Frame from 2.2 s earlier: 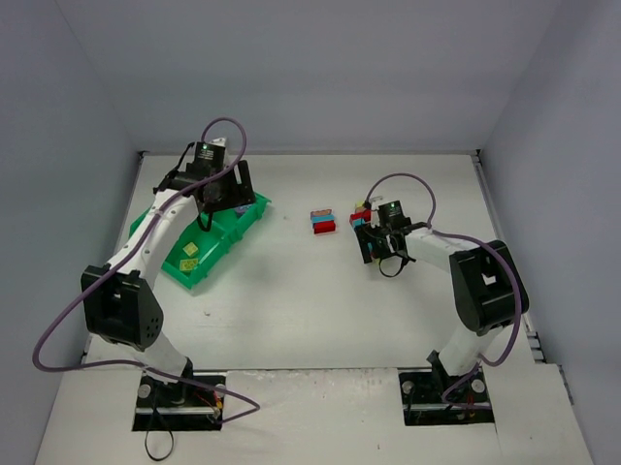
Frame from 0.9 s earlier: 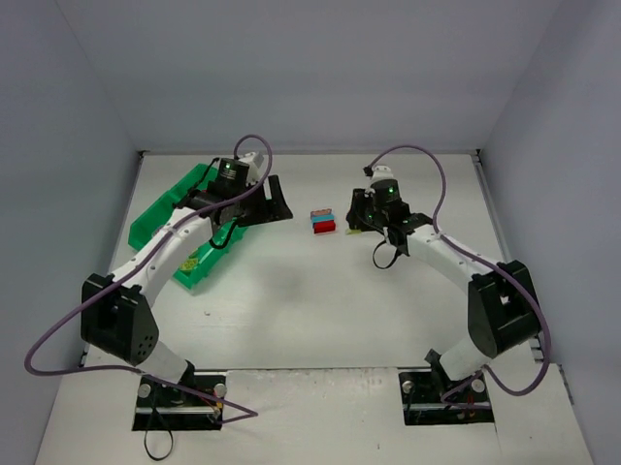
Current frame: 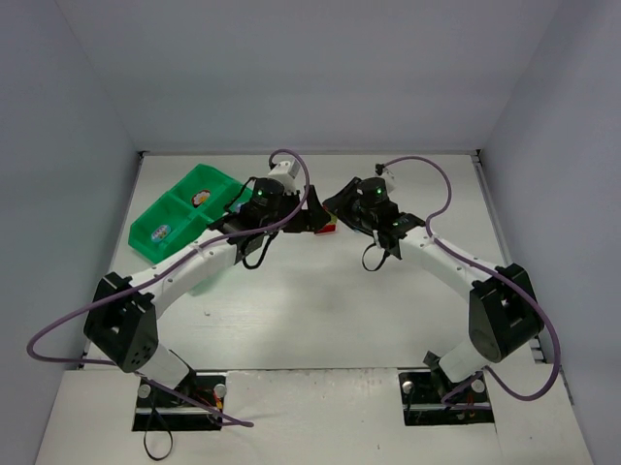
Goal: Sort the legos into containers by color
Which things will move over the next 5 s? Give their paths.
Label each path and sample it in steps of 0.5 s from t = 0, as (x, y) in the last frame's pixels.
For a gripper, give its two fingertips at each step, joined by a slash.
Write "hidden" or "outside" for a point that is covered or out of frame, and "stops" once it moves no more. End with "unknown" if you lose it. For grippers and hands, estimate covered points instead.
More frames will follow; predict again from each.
lime green lego brick: (331, 218) hidden hidden hidden hidden hidden (204, 232) (202, 244) hidden hidden hidden
small red lego brick: hidden hidden hidden (329, 211) (341, 203) (338, 221) (335, 242) hidden hidden hidden hidden
small teal lego brick: hidden hidden hidden hidden hidden hidden hidden (324, 233) (317, 233) (310, 233) (309, 235)
robot's left gripper: (309, 217)/(330, 217) (312, 207)/(331, 207) (325, 204)/(333, 204) (324, 216)/(330, 217) (278, 226)/(284, 225) (208, 226)/(214, 222) (201, 232)/(212, 226) (212, 222)/(228, 213) (297, 222)/(311, 219) (307, 232)/(320, 230) (314, 232)/(319, 231)
robot's right gripper: (325, 205)/(330, 210) (324, 199)/(329, 205) (322, 194)/(326, 201) (324, 203)/(327, 210) (340, 197)/(344, 203) (333, 217)/(340, 216) (331, 240)/(337, 235) (323, 240)/(327, 234) (309, 237)/(312, 229) (307, 237)/(309, 229) (306, 242)/(311, 225)

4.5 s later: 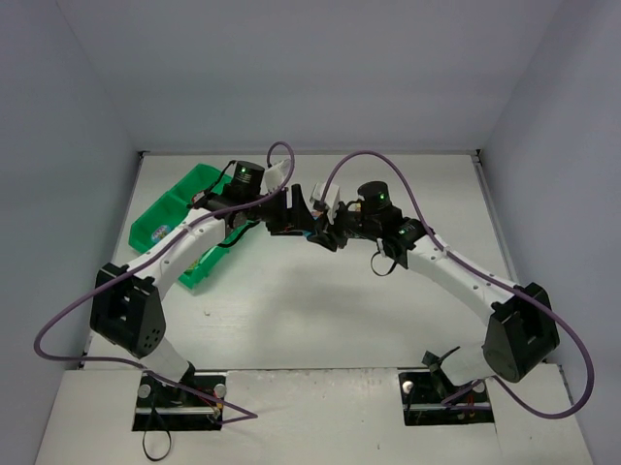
small red lego brick: hidden hidden hidden hidden hidden (319, 244) (320, 244) (319, 245) (317, 243) (311, 231) (308, 225)
small teal lego brick: (310, 233) (309, 235) (308, 236) (307, 236) (294, 231) (253, 214) (219, 209) hidden (170, 219) hidden hidden
robot's left gripper: (308, 233)/(320, 230) (314, 232)/(319, 231) (312, 233)/(317, 232) (311, 232)/(315, 232) (305, 232)/(310, 231) (257, 214)/(262, 212) (211, 206)/(217, 204) (166, 216)/(173, 213) (155, 223)/(176, 210) (244, 200)/(264, 192) (287, 212)/(301, 209)
robot's right gripper: (307, 237)/(309, 229) (306, 243)/(312, 225) (309, 243)/(314, 230) (310, 242)/(313, 234) (308, 242)/(311, 234) (318, 249)/(321, 241) (317, 249)/(321, 242) (317, 251)/(321, 244) (316, 251)/(320, 244) (307, 235)/(311, 227) (304, 233)/(307, 224)

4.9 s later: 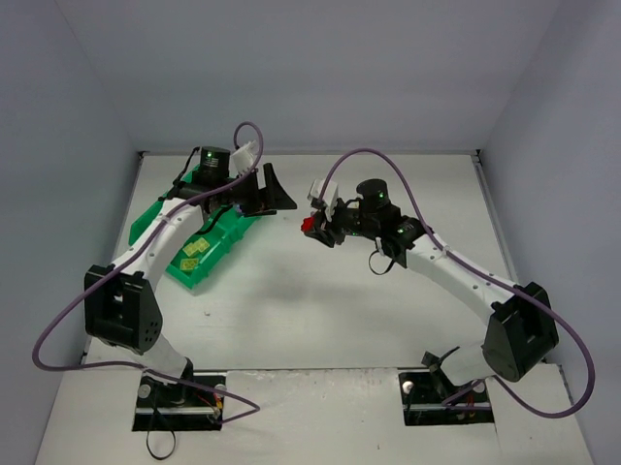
small red lego brick: (308, 225) (308, 226) (307, 229) (303, 225) (244, 191) hidden (212, 184) stops
robot's left gripper: (280, 210)/(295, 206) (294, 222)/(307, 220) (304, 229)/(314, 228) (309, 228)/(313, 227) (254, 189)/(260, 188) (201, 174)/(207, 172) (195, 179)/(207, 175) (192, 173)/(209, 167) (206, 193)/(231, 185) (204, 219)/(230, 211) (208, 225)/(233, 217)
robot's right gripper: (304, 232)/(307, 224) (304, 233)/(307, 225) (305, 235)/(307, 227) (304, 239)/(310, 221) (326, 229)/(344, 208) (339, 232)/(360, 213) (339, 237)/(360, 222) (335, 240)/(358, 230) (313, 224)/(341, 220) (310, 219)/(339, 216) (306, 220)/(335, 217)

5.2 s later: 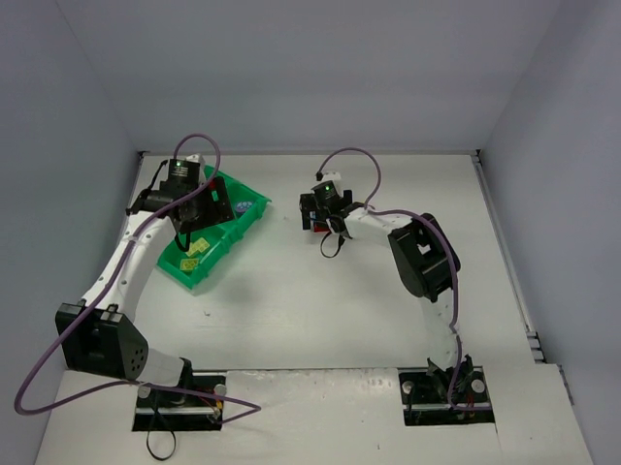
purple lego with orange pattern: (321, 213) hidden (310, 206) (309, 209) (307, 214) (305, 218) (295, 209) (273, 194) (241, 194) (225, 223) (225, 223)
long teal lego brick: (323, 219) hidden (314, 212) (313, 214) (312, 218) (311, 221) (318, 229) (327, 242) (329, 242) (325, 233) (315, 224)
robot's left gripper: (208, 225)/(233, 217) (211, 224)/(236, 217) (242, 217)/(262, 211) (283, 208)/(297, 203) (296, 218)/(310, 213) (306, 223)/(310, 221) (304, 225)/(308, 223) (275, 196)/(279, 194) (236, 196)/(242, 195) (227, 199)/(246, 196) (267, 201)/(282, 197)
robot's right gripper: (308, 221)/(336, 218) (314, 221)/(332, 218) (312, 227)/(327, 215) (301, 231)/(312, 214) (301, 234)/(311, 216) (301, 233)/(311, 216) (303, 236)/(313, 218) (321, 251)/(333, 235) (323, 249)/(335, 235) (318, 233)/(332, 221) (306, 233)/(318, 218)

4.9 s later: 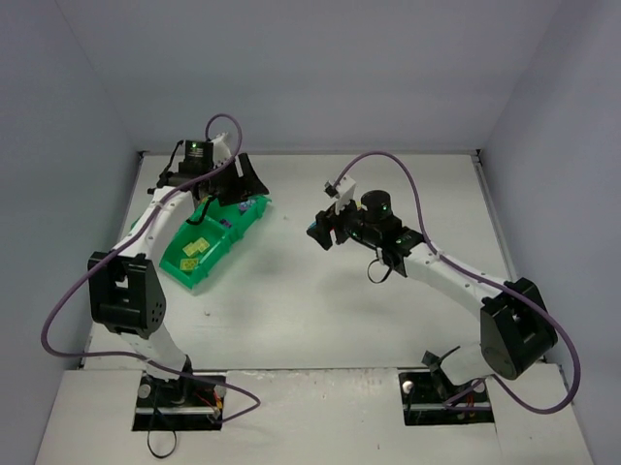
long teal lego brick: (316, 224) (310, 225) (308, 226) (310, 226) (310, 226) (314, 226) (313, 226) (310, 224) (307, 226) (306, 230) (305, 233)
long red lego brick: hidden hidden hidden hidden hidden hidden (323, 225) (320, 223) (317, 226) (315, 231) (315, 235)
robot's left gripper: (253, 198)/(269, 192) (306, 222)/(317, 220) (308, 225)/(317, 223) (311, 226)/(314, 226) (313, 227)/(316, 226) (313, 227)/(316, 227) (311, 226)/(314, 226) (306, 220)/(309, 221) (307, 222)/(309, 225) (304, 226)/(306, 230) (305, 229)/(306, 233)
robot's right gripper: (308, 231)/(321, 217) (298, 236)/(307, 219) (298, 238)/(306, 220) (299, 238)/(307, 221) (299, 239)/(312, 215) (306, 242)/(321, 217) (310, 243)/(324, 218) (317, 242)/(330, 219) (314, 243)/(322, 222) (311, 243)/(315, 225) (311, 239)/(312, 233)

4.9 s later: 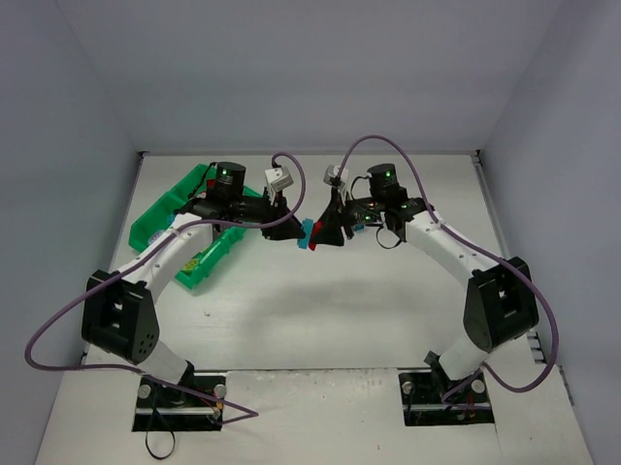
long teal lego brick: (305, 233) (306, 233) (305, 235) (303, 239) (304, 244) (262, 218) (210, 213) (173, 215) stops
long red lego brick: (314, 235) (315, 235) (313, 238) (312, 240) (315, 247) (330, 249) (332, 247) (329, 243) (326, 232) (321, 214) hidden
robot's left gripper: (305, 229)/(306, 233) (304, 228)/(307, 237) (305, 234)/(306, 246) (308, 237)/(308, 244) (308, 242)/(308, 247) (279, 225)/(280, 229) (178, 203)/(185, 201) (152, 215)/(167, 209) (175, 195)/(194, 190) (272, 218)/(288, 225) (300, 206)/(314, 218)
robot's right gripper: (310, 240)/(312, 231) (311, 239)/(312, 233) (310, 241)/(311, 235) (309, 244)/(309, 238) (312, 249)/(312, 243) (330, 255)/(332, 250) (327, 246)/(330, 241) (326, 247)/(329, 242) (322, 232)/(326, 228) (317, 208)/(322, 206) (307, 211)/(312, 210)

